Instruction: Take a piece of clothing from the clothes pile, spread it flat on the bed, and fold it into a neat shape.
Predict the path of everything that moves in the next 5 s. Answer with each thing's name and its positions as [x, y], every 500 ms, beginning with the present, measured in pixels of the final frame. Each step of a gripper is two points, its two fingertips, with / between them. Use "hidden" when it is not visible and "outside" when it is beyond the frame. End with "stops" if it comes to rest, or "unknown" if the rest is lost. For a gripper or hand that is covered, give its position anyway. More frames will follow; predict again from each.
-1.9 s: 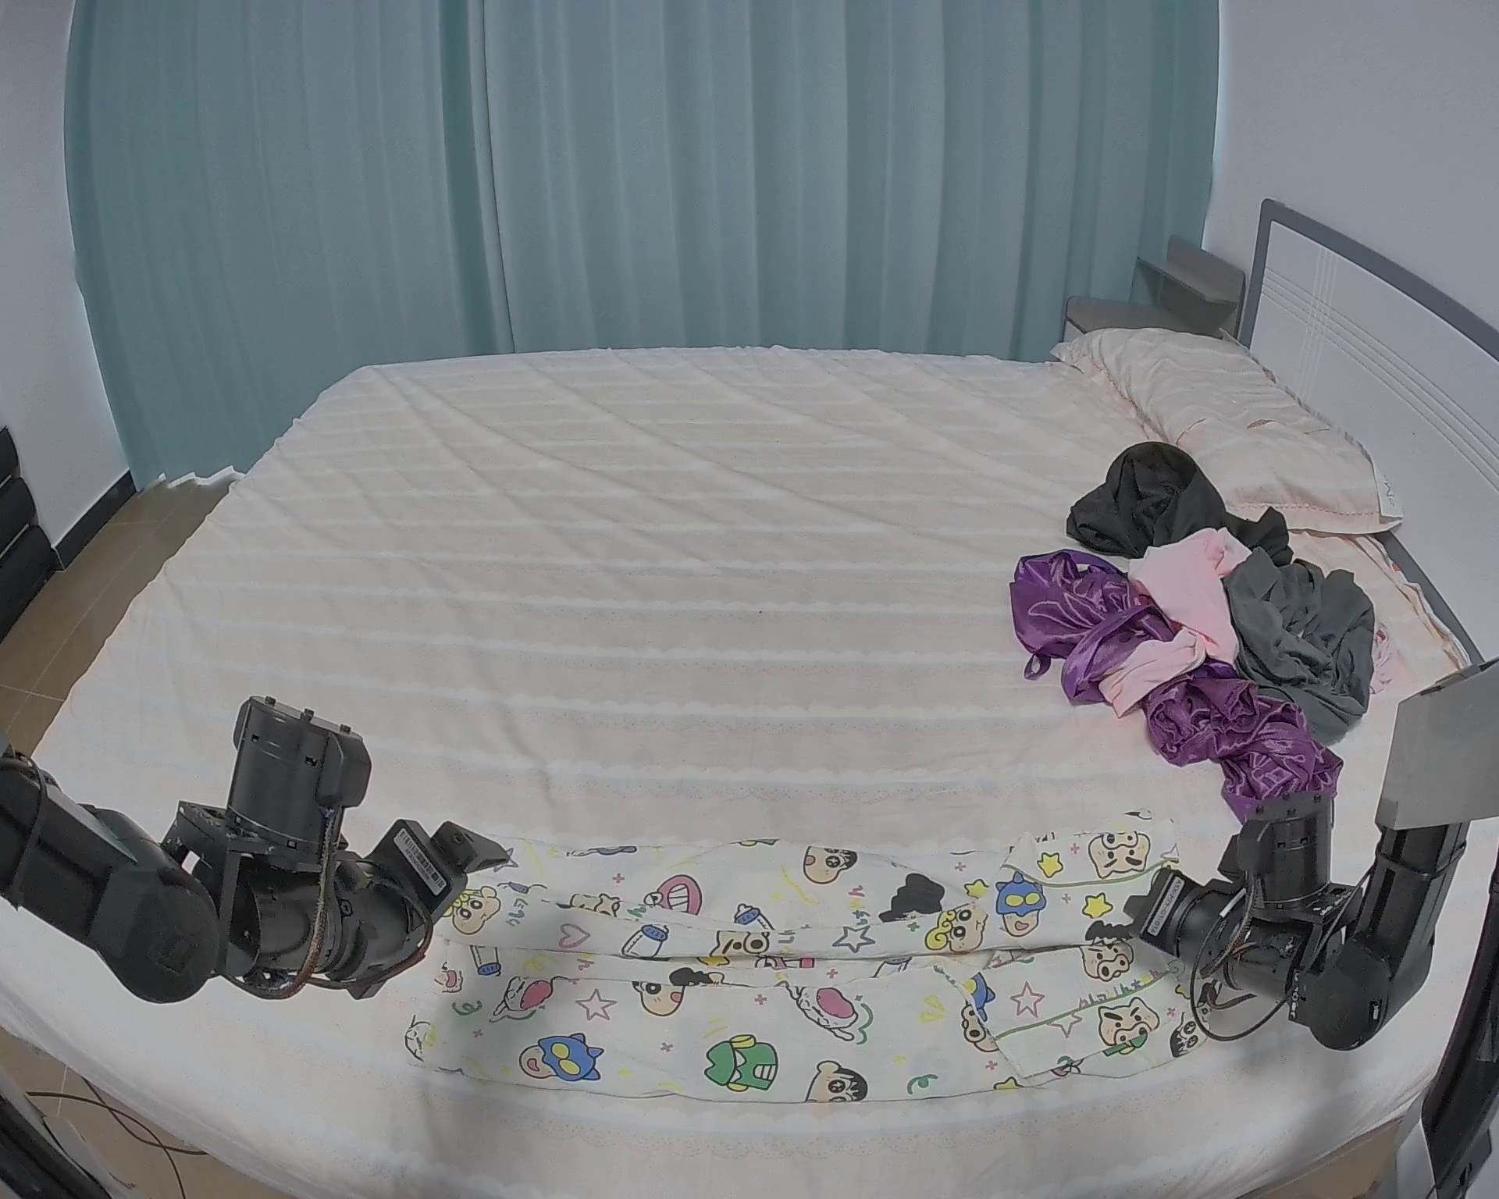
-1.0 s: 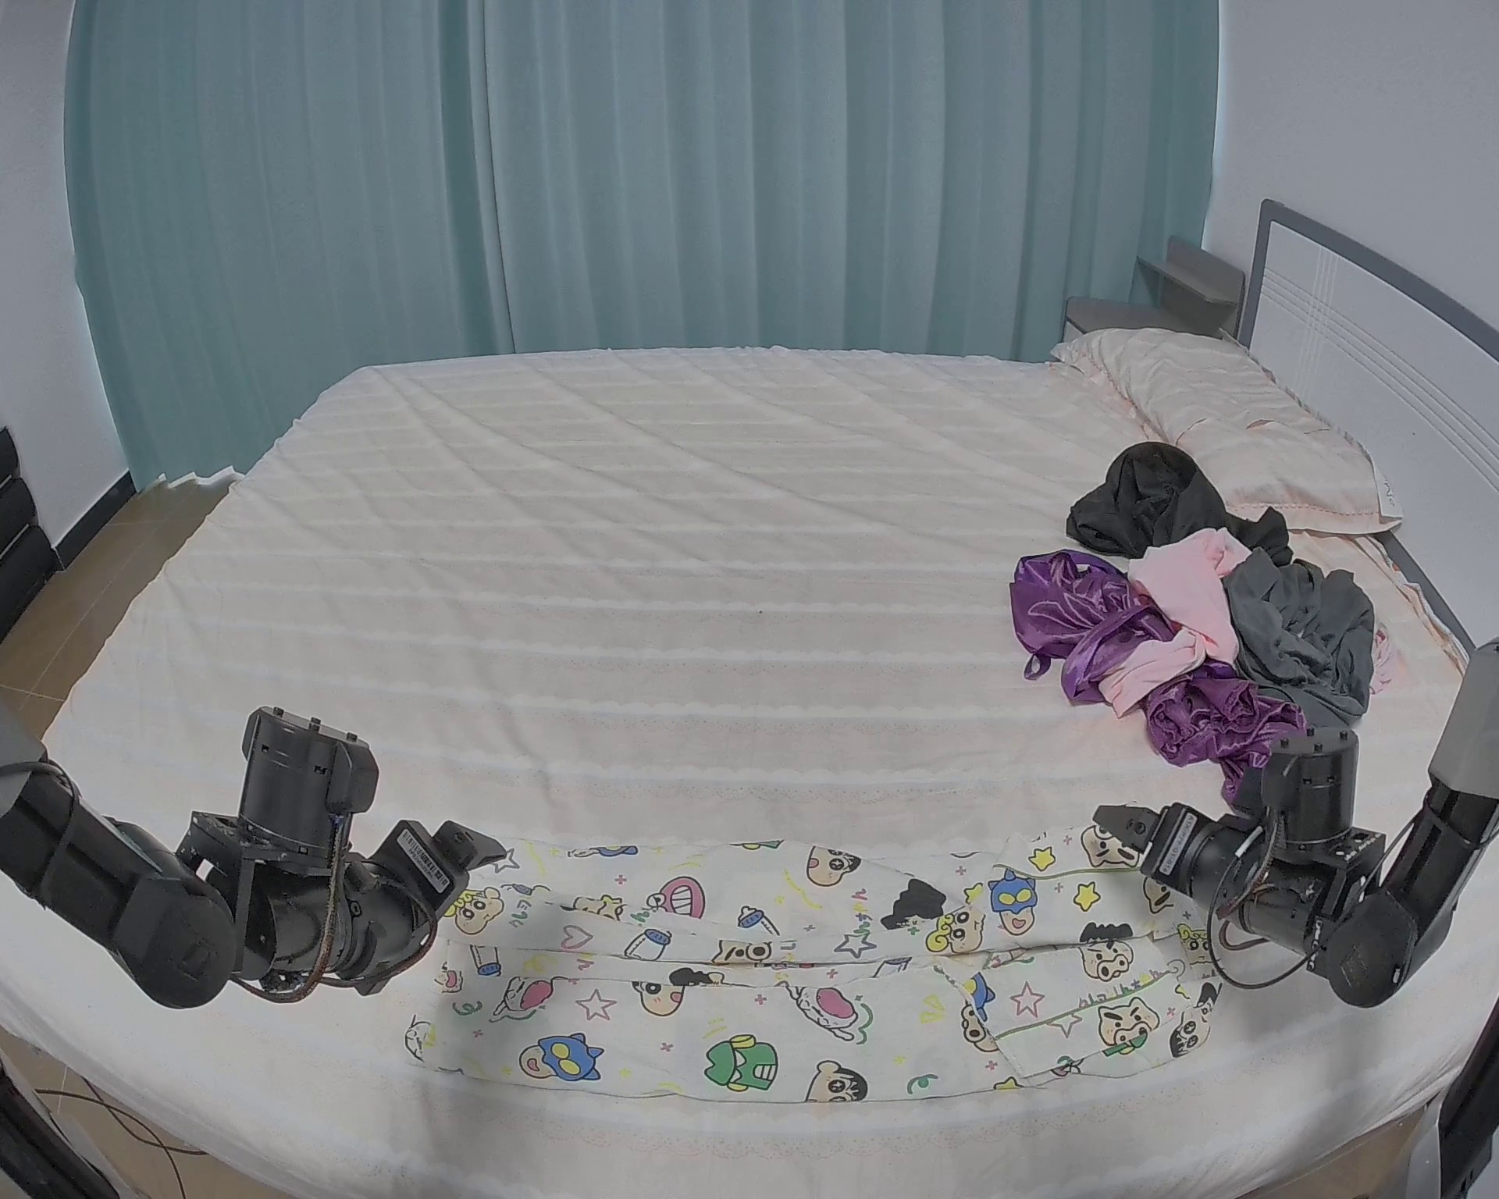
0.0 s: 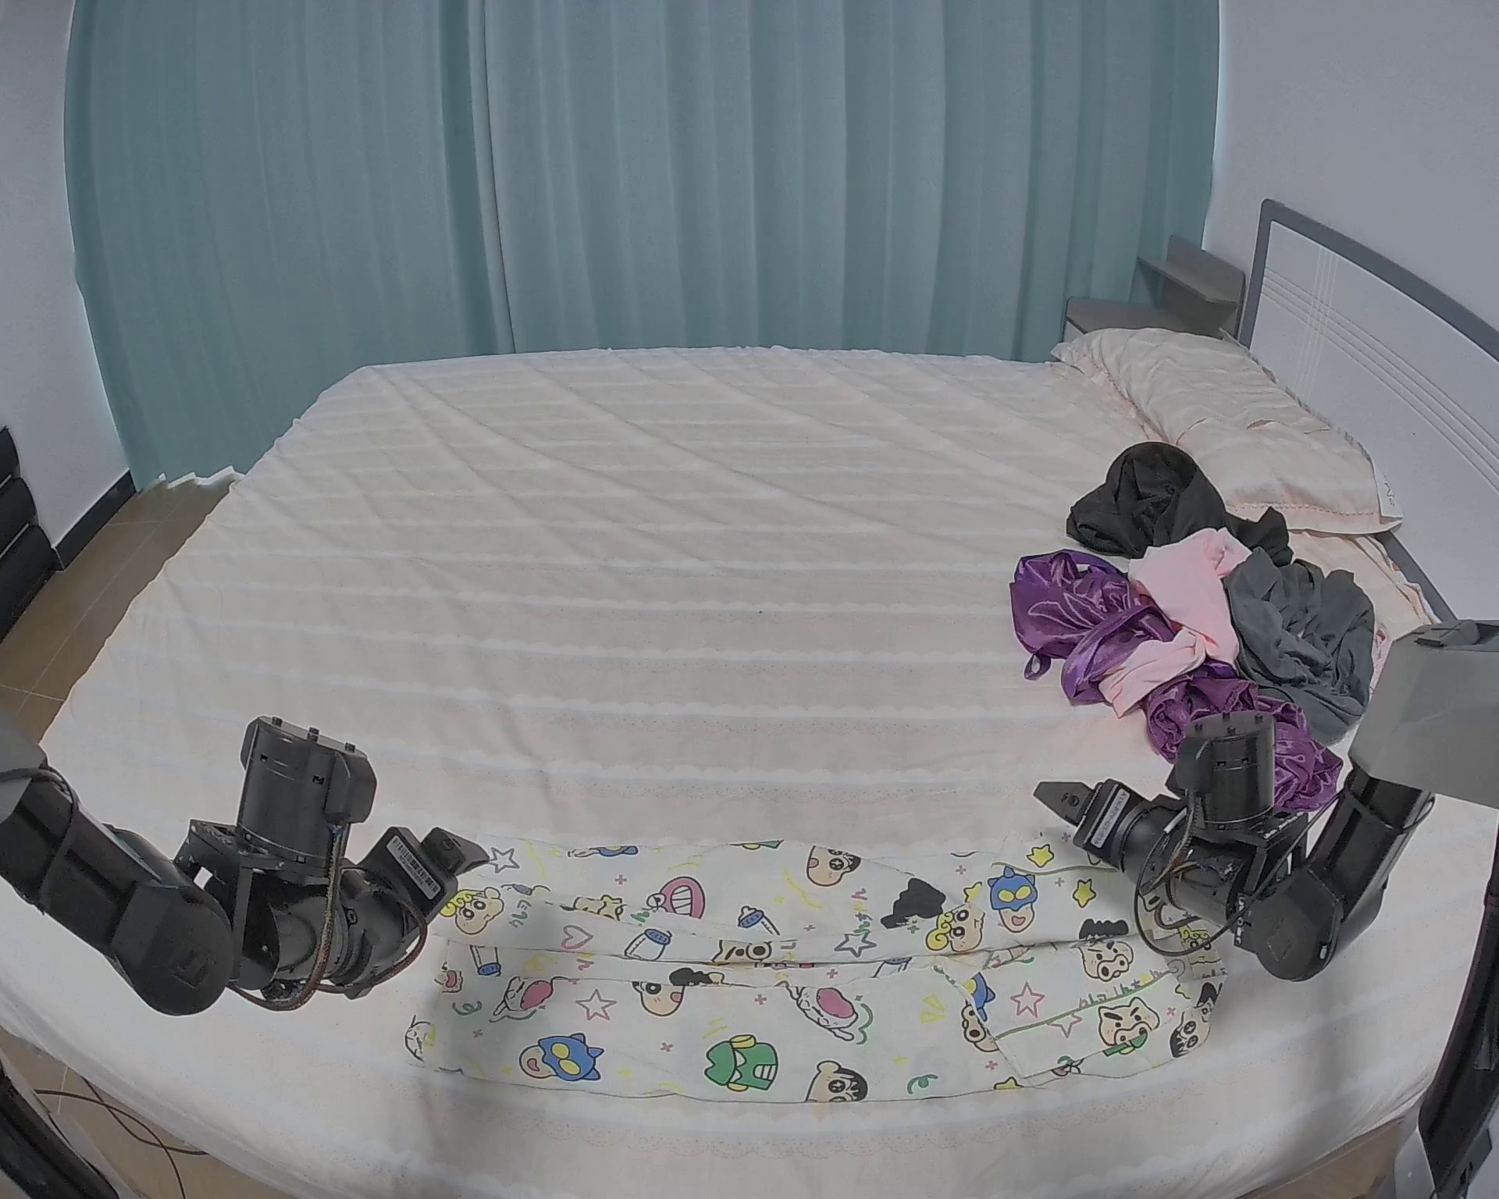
robot's left gripper: [404, 948]/[482, 861] [405, 868]/[496, 801] [417, 864]/[515, 826] [439, 897]/[539, 871] [478, 894]/[486, 892] [457, 911]/[461, 910] [430, 970]/[439, 969] [380, 952]/[485, 929] [424, 921]/[520, 882] stops
robot's right gripper: [1042, 791]/[1119, 839] [1087, 788]/[1158, 843] [1093, 820]/[1163, 872] [1092, 827]/[1161, 879] [1091, 829]/[1161, 880] [1091, 829]/[1161, 880] stops

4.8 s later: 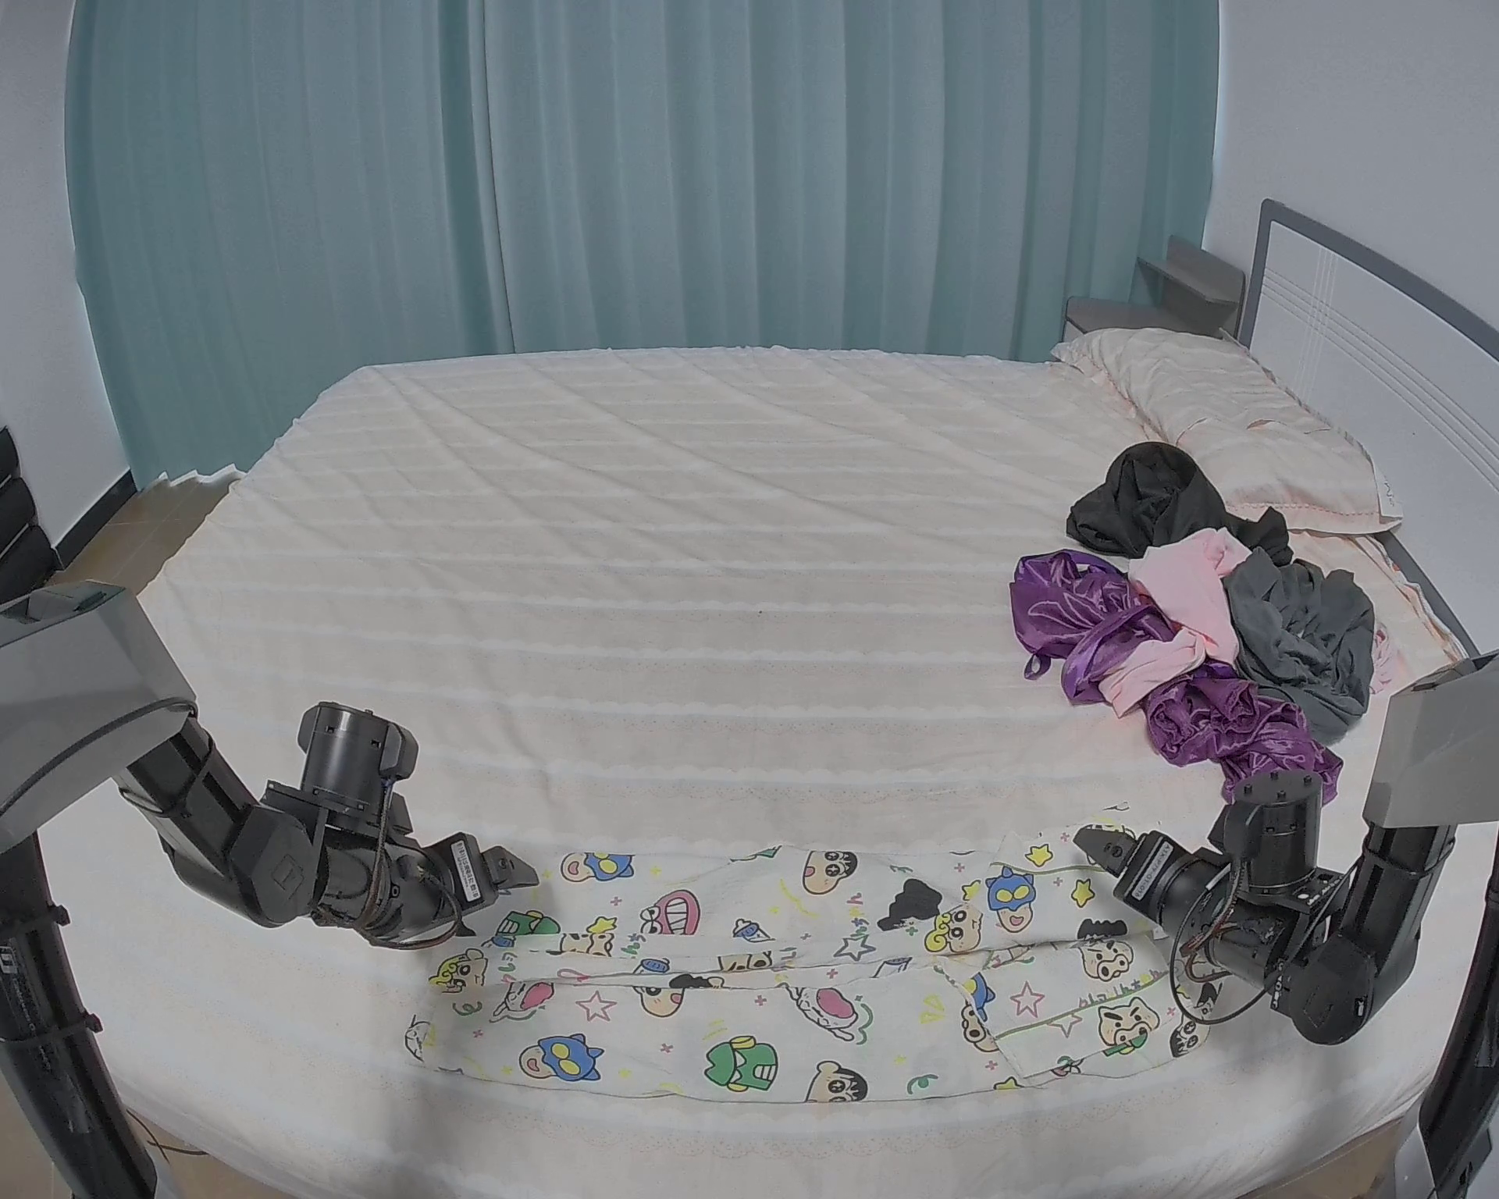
robot's left gripper: [438, 919]/[532, 881] [435, 920]/[529, 881] [450, 915]/[515, 888] [471, 876]/[476, 874] [475, 812]/[480, 810] [470, 864]/[474, 862] [452, 887]/[492, 868] [418, 909]/[508, 868] [408, 915]/[500, 874] [393, 897]/[485, 854] [364, 859]/[459, 818]
robot's right gripper: [1083, 835]/[1154, 885] [1083, 838]/[1155, 888] [1083, 838]/[1155, 888] [1083, 838]/[1155, 888] [1083, 838]/[1154, 888] [1091, 833]/[1161, 884] [1096, 846]/[1165, 897] [1114, 880]/[1128, 889] [1135, 882]/[1138, 884] [1110, 853]/[1180, 902] [1134, 831]/[1203, 881]

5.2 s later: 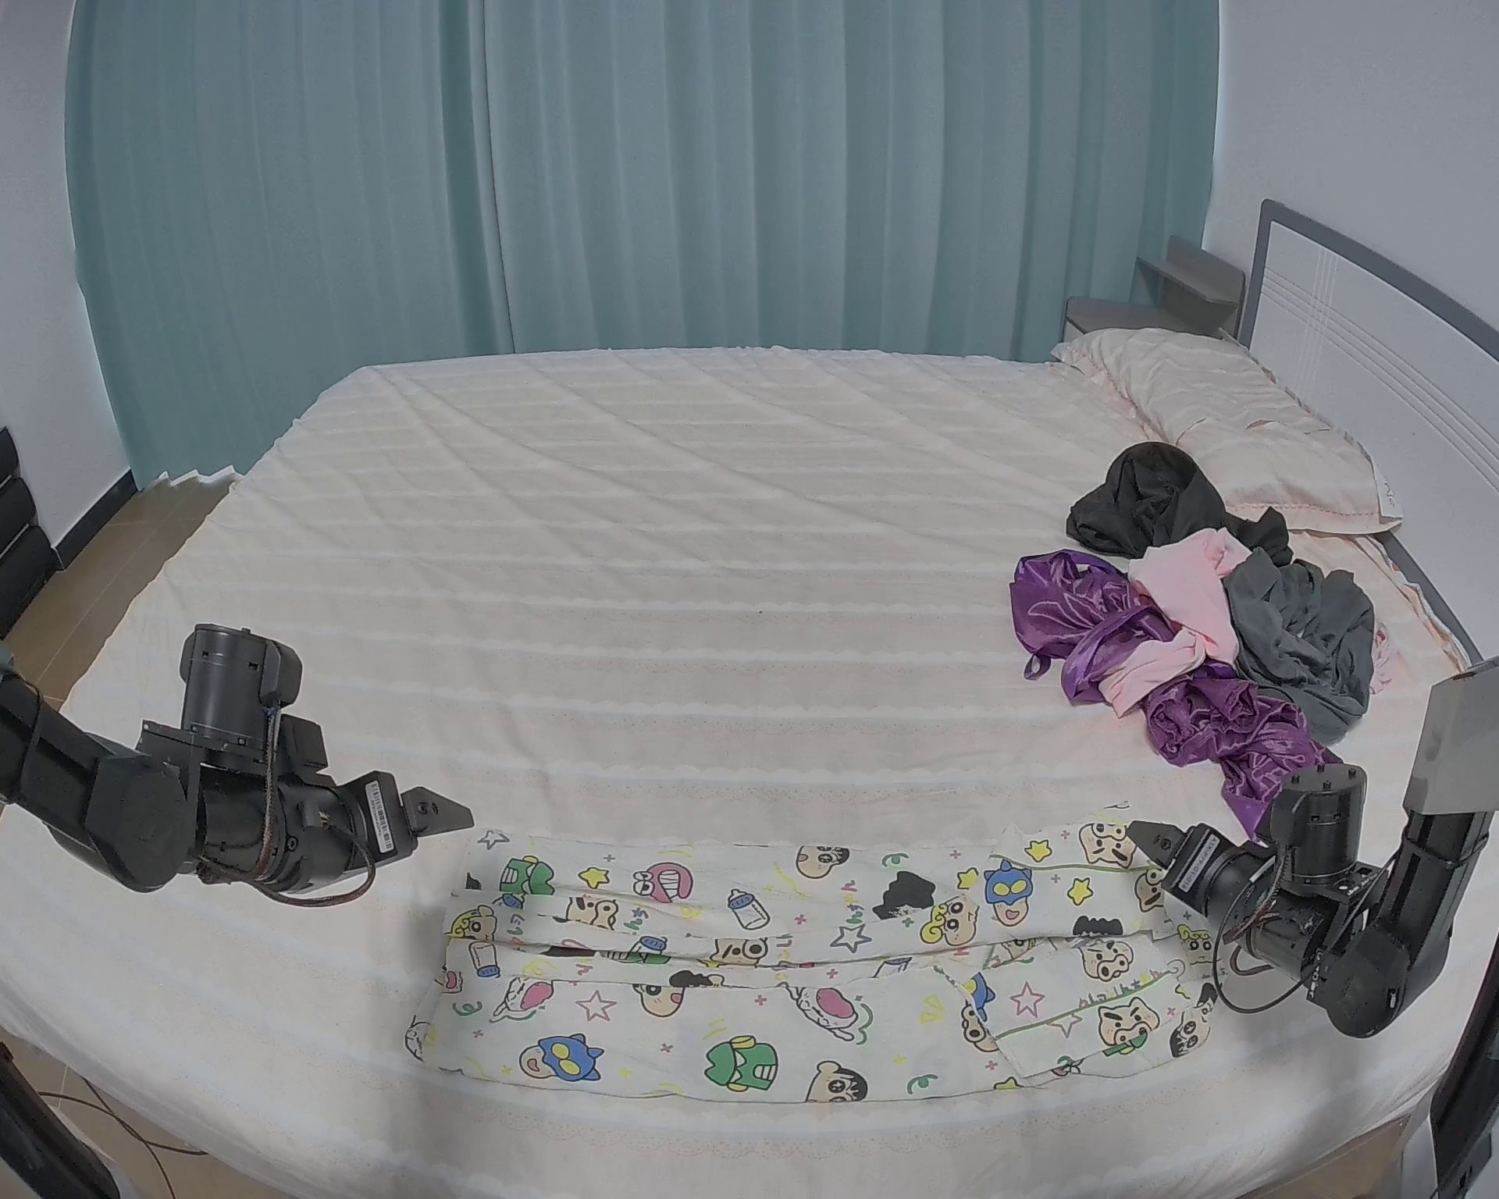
white cartoon-print garment: [817, 962] [817, 962] [817, 962] [817, 962] [817, 962] [817, 962] [817, 962] [817, 962] [813, 962] [740, 960] [668, 958]
robot's left gripper: [370, 858]/[467, 822] [395, 878]/[494, 849] [436, 900]/[537, 877] [463, 956]/[566, 941] [455, 954]/[559, 942] [433, 950]/[534, 946] [459, 958]/[559, 955] [511, 969]/[534, 967] [500, 950]/[505, 950] [445, 920]/[451, 919] [352, 894]/[356, 893]

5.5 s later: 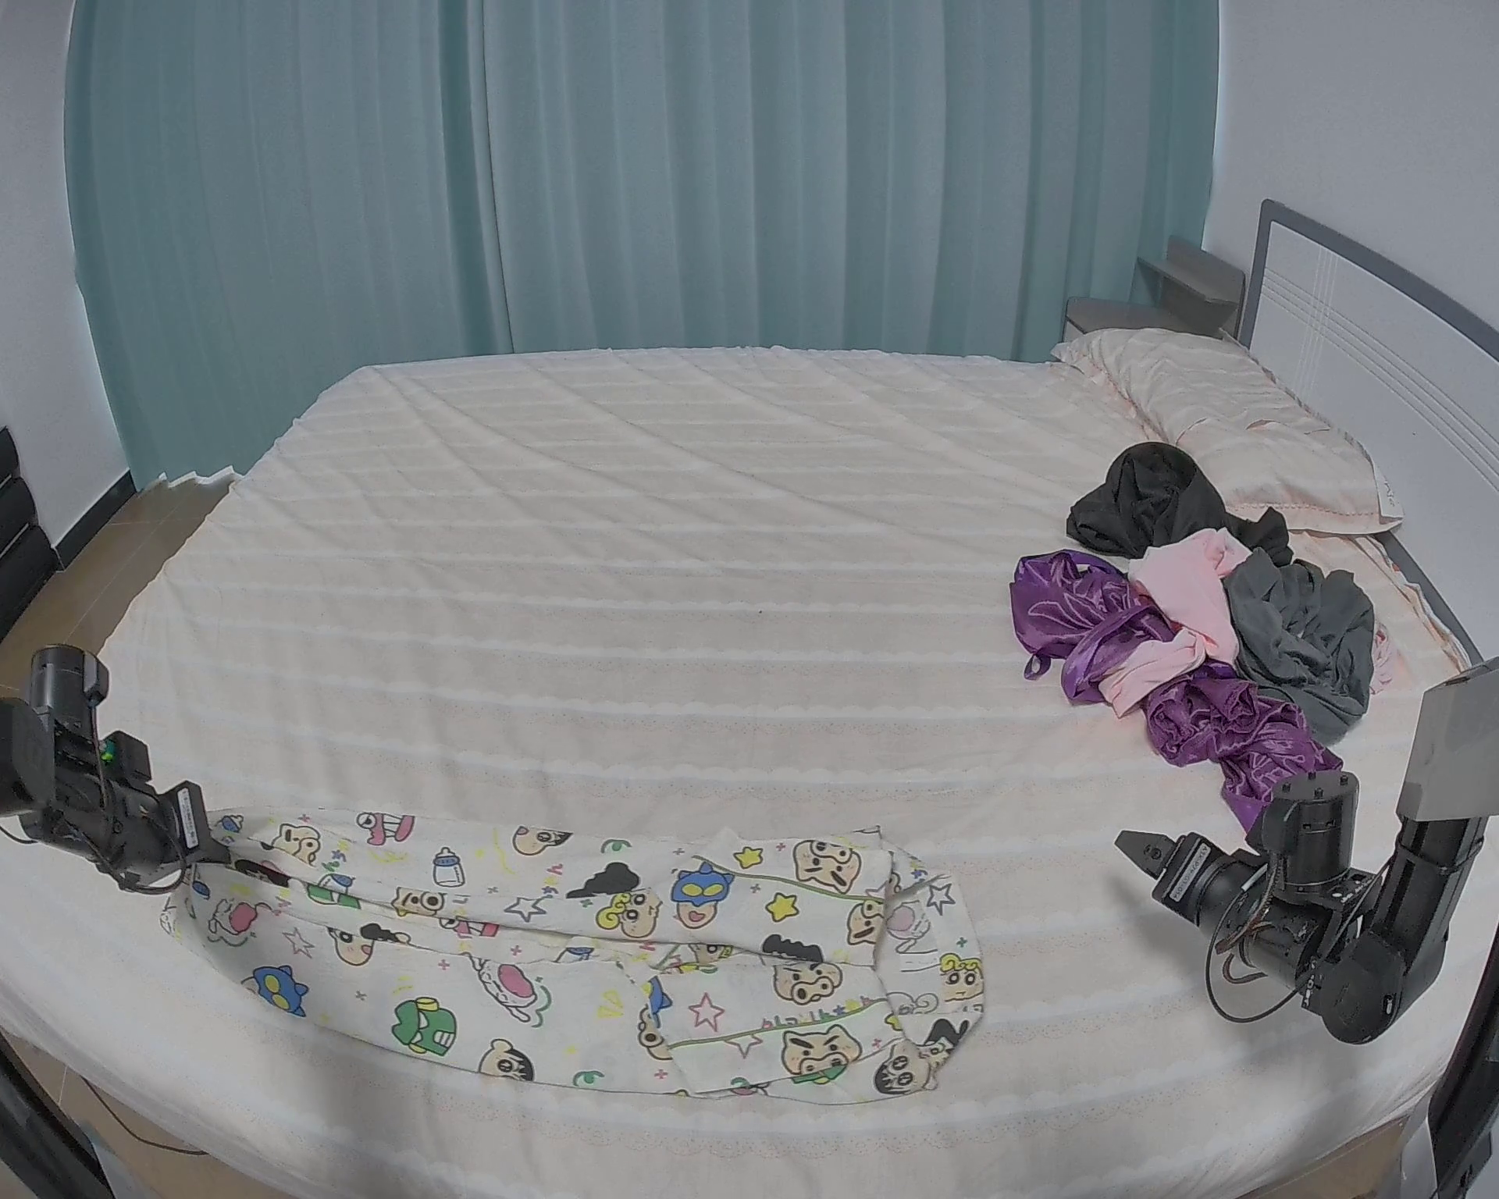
white cartoon-print garment: [595, 955] [579, 953] [652, 961] [705, 961] [723, 962] [731, 962] [731, 962] [732, 962] [734, 950] [735, 918] [735, 904]
robot's left gripper: [226, 862]/[230, 860] [231, 830]/[235, 828] [451, 828]/[459, 827] [688, 832]/[696, 830] [772, 852]/[780, 851] [783, 850]/[835, 842] [719, 878]/[876, 850] [555, 967]/[699, 928] [429, 982]/[560, 922] [426, 986]/[554, 921] [449, 1002]/[574, 929]

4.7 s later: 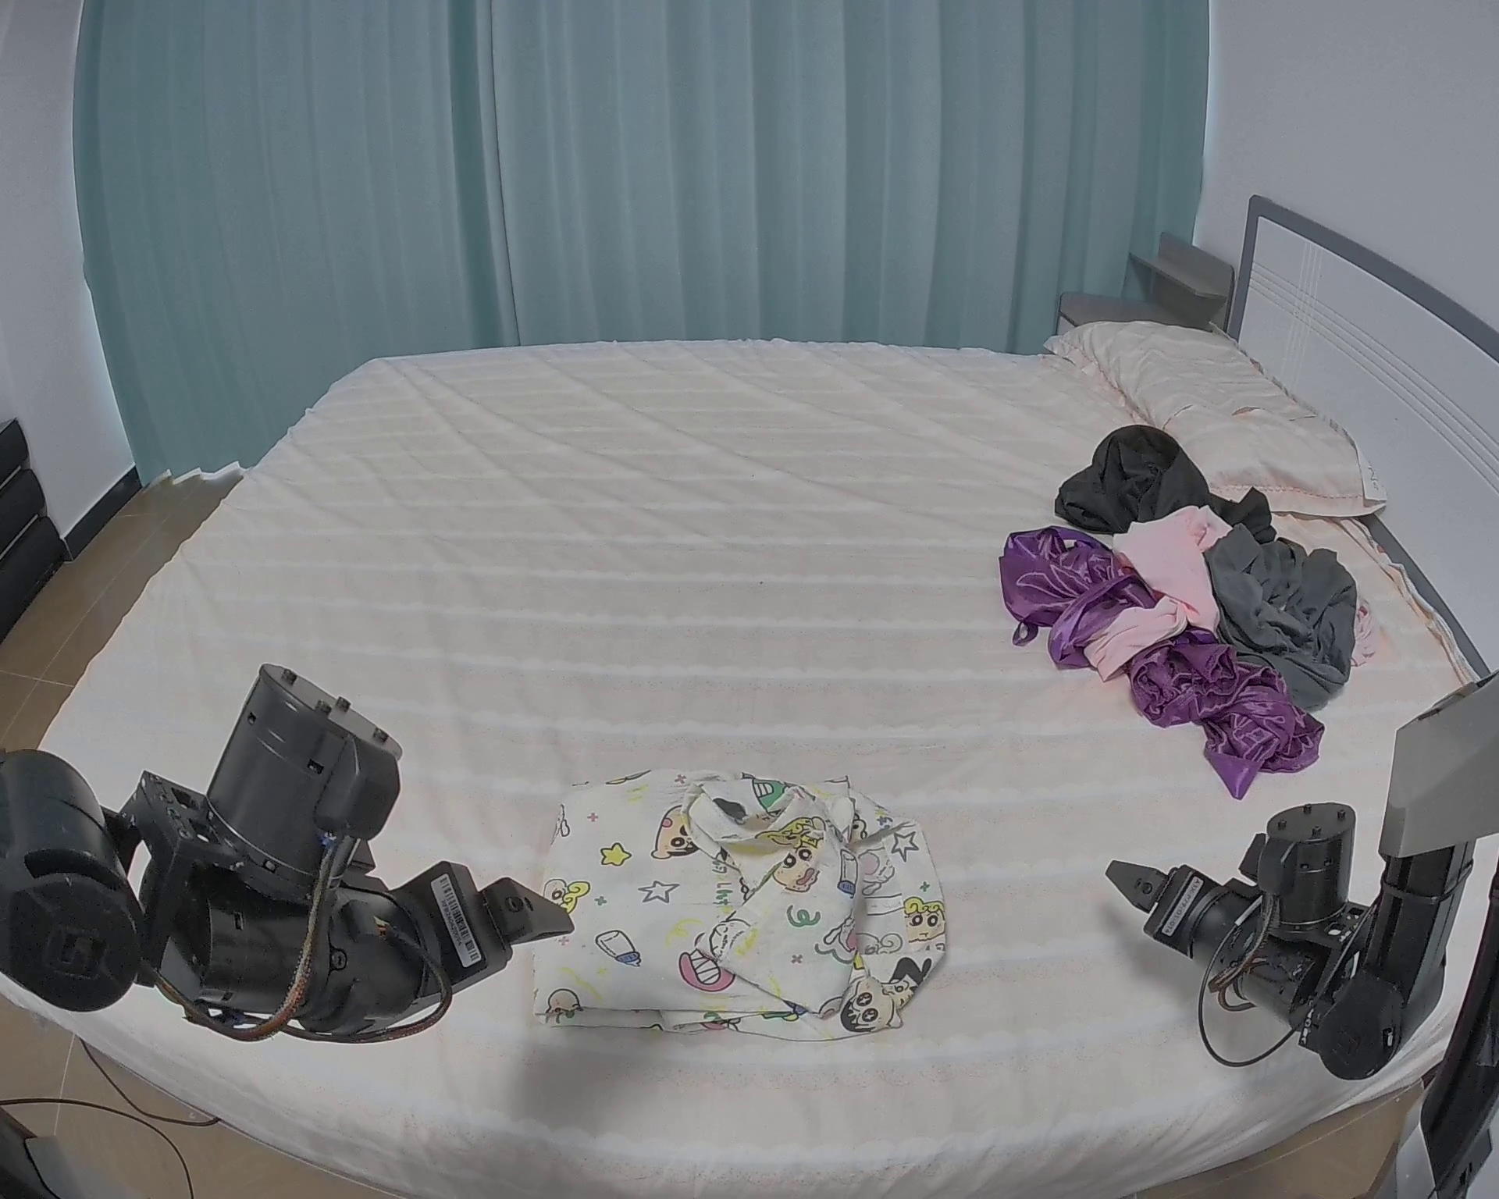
white cartoon-print garment: [735, 904] [747, 903] [806, 899] [833, 907] [861, 914] [867, 916] stops
robot's left gripper: [435, 992]/[563, 926] [444, 1001]/[568, 928] [429, 1008]/[550, 934] [432, 1013]/[552, 939] [432, 1017]/[552, 944] [435, 1027]/[554, 956] stops
robot's right gripper: [1116, 867]/[1190, 909] [1107, 874]/[1183, 913] [1089, 864]/[1171, 895] [964, 904]/[1072, 896] [839, 944]/[966, 914] [851, 953]/[978, 917] [916, 932]/[941, 925] [1014, 903]/[1021, 901] [1033, 919]/[1085, 920] [1026, 877]/[1135, 888] [921, 884]/[1042, 860]

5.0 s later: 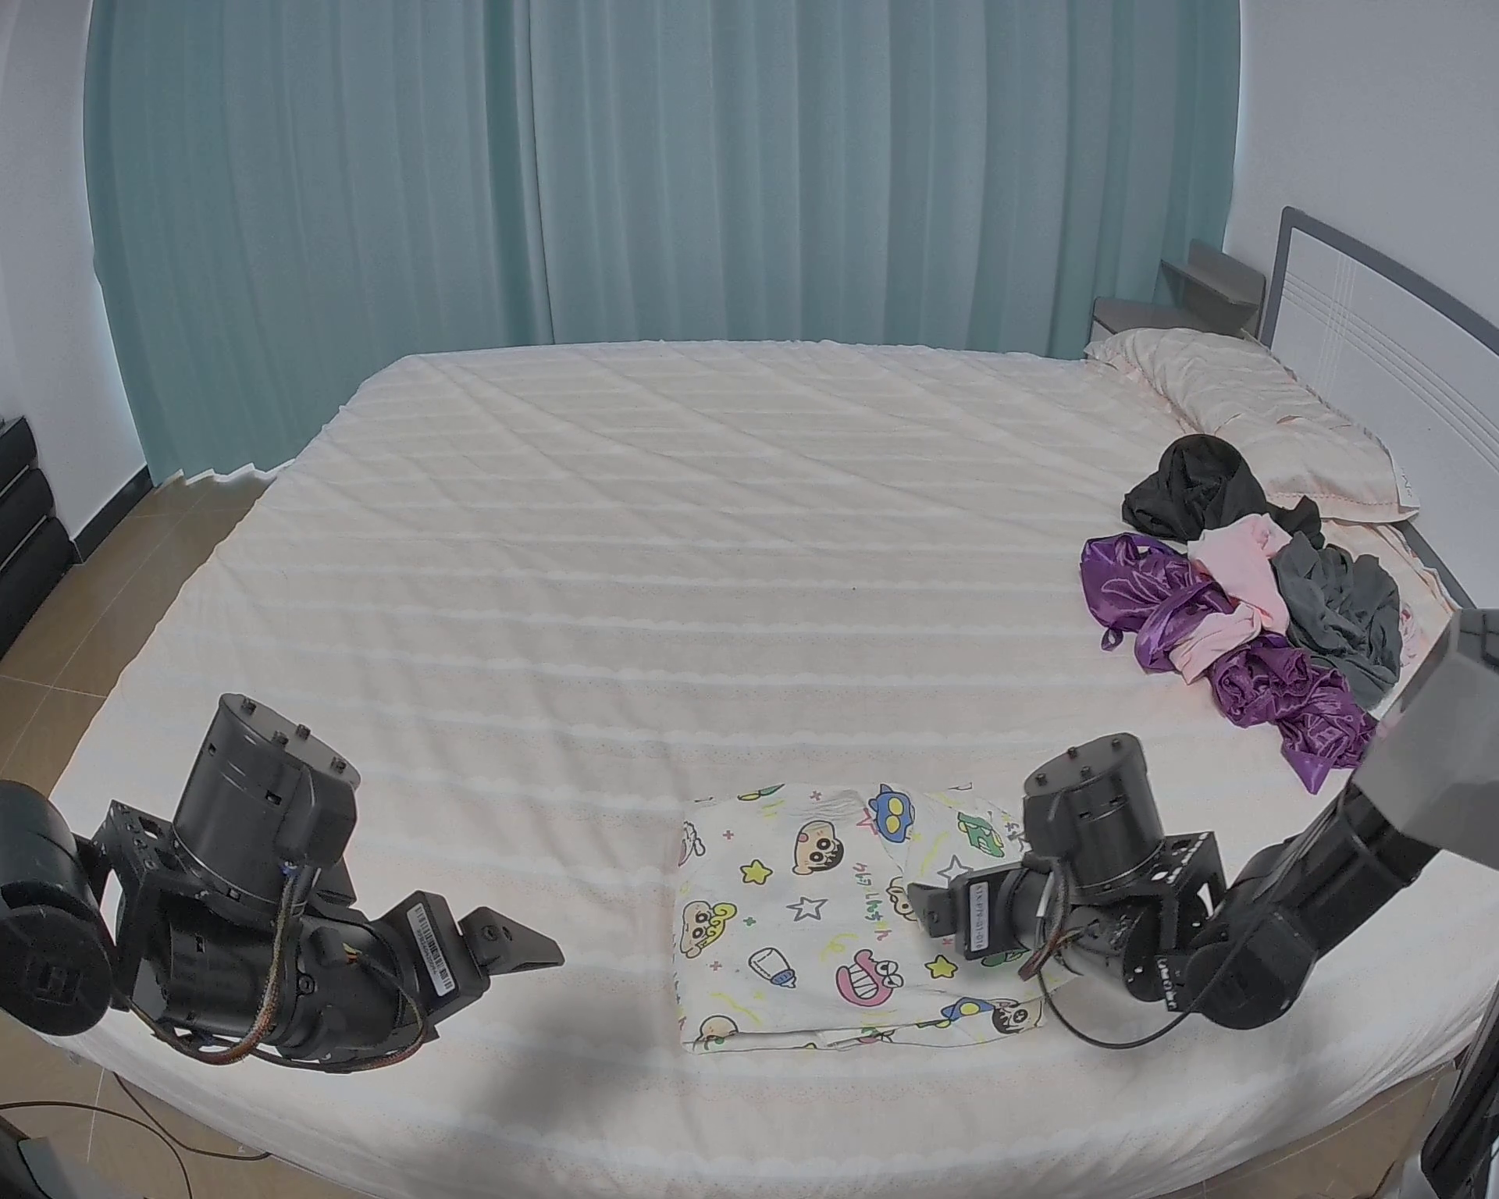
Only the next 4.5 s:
robot's right gripper: [921, 884]/[1042, 860] [925, 902]/[1037, 850] [996, 784]/[1103, 760] [1027, 771]/[1128, 768] [1022, 854]/[1120, 876] [1030, 921]/[1124, 954] [1090, 969]/[1094, 970] [1080, 985]/[1126, 999] [1044, 827]/[1132, 874] [981, 776]/[1066, 823]

